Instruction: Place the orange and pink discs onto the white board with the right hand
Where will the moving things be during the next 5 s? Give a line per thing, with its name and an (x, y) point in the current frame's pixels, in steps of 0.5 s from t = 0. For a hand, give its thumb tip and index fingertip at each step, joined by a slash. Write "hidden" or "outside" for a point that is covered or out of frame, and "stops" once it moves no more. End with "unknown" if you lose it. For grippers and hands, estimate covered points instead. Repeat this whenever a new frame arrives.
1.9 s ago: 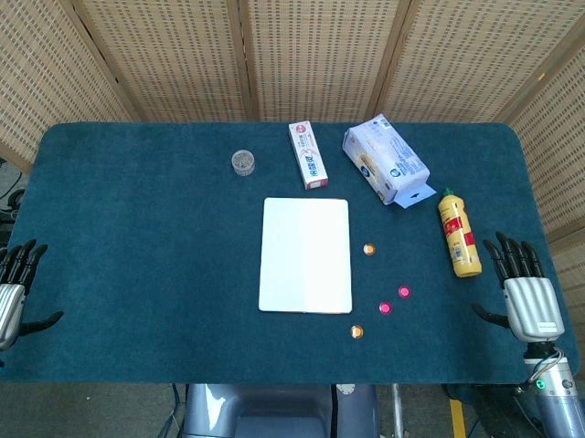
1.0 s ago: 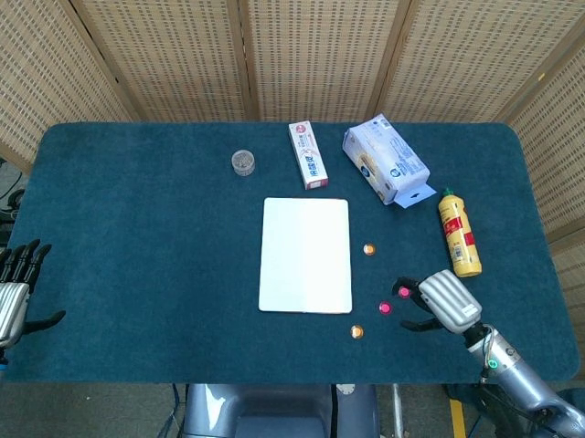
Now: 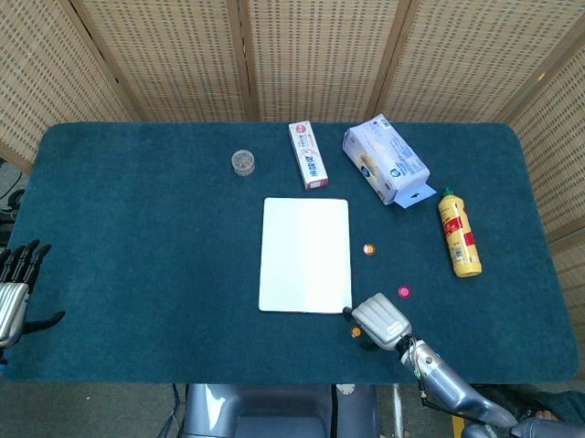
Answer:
orange disc: (356, 332) (356, 332) (356, 332) (356, 332) (356, 333) (355, 331) (329, 308) (284, 287) stops
right robot hand: (360, 344)/(349, 320) (356, 342)/(345, 320) (356, 340)/(345, 320) (357, 338)/(350, 322) (357, 338)/(351, 326) (356, 337)/(351, 325) (334, 316)/(326, 301) (289, 294)/(280, 276) (319, 260)/(312, 238) (353, 254)/(348, 235) (367, 260)/(361, 238)

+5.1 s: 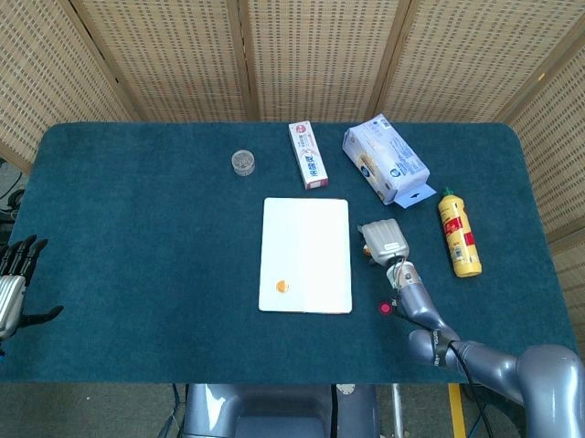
orange disc: (369, 249) (370, 249) (369, 251) (358, 254) (325, 277) (316, 281) stops
right robot hand: (369, 261)/(363, 239) (371, 260)/(365, 243) (370, 258)/(366, 246) (358, 263)/(354, 248) (324, 285)/(320, 270) (321, 292)/(311, 271) (349, 295)/(339, 272) (386, 302)/(375, 278) (396, 301)/(388, 281) (400, 301)/(393, 282) (403, 299)/(399, 285)

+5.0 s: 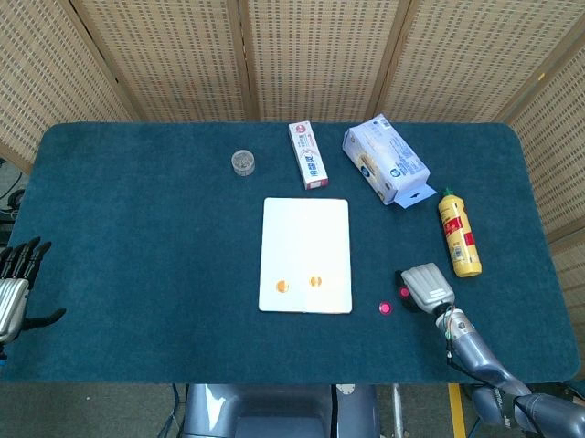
pink disc: (404, 292) (405, 291) (364, 268) (308, 258) stops
right robot hand: (403, 299)/(399, 285) (404, 298)/(400, 284) (365, 277)/(359, 262) (307, 266)/(303, 252) (307, 267)/(296, 236) (341, 280)/(330, 253) (387, 306)/(379, 283) (389, 314)/(382, 293) (387, 316)/(380, 296) (386, 316)/(381, 299) (387, 316)/(382, 301)

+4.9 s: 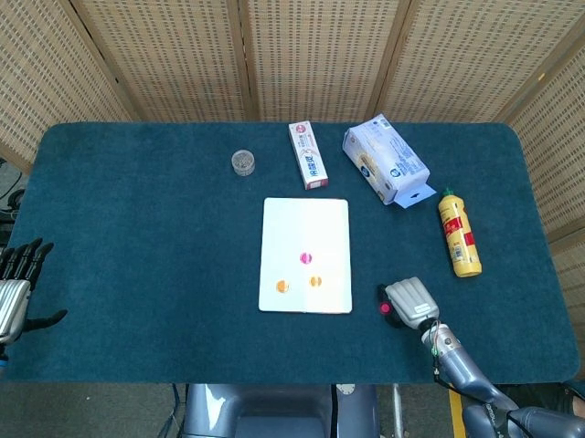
pink disc: (385, 308) (385, 309) (383, 307) (374, 290) (346, 253) (336, 244) (333, 246) stops
left robot hand: (67, 311)/(53, 244) (66, 311)/(53, 244) (66, 311)/(52, 243) (65, 310)/(51, 243) (62, 306)/(46, 239) stops
right robot hand: (387, 316)/(382, 301) (387, 316)/(383, 302) (385, 314)/(381, 300) (377, 298)/(373, 282) (348, 262)/(345, 246) (337, 252)/(335, 237) (334, 255)/(332, 240) (332, 258)/(329, 243) (330, 259)/(327, 245) (335, 258)/(330, 241) (343, 250)/(337, 228)

